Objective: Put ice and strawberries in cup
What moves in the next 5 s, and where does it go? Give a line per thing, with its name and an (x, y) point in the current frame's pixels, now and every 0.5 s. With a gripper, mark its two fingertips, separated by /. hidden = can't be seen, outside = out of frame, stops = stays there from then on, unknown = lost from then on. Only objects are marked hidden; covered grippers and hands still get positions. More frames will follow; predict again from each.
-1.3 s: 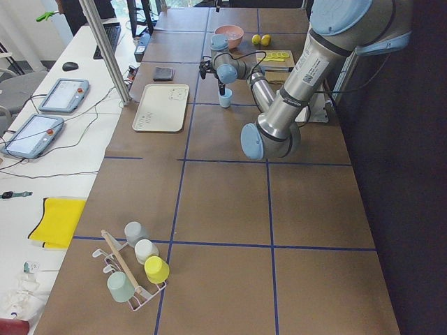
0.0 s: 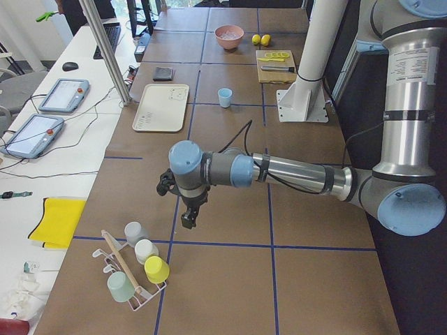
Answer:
black robot gripper: (187, 228)/(193, 226) (195, 242)/(199, 238) (200, 250)/(204, 245) (201, 246)/(204, 242) (203, 243)/(205, 239) (202, 242)/(205, 238) (202, 241)/(204, 238) (208, 244)/(209, 241) (213, 247)/(214, 243) (214, 248)/(215, 244) (216, 249)/(216, 245)

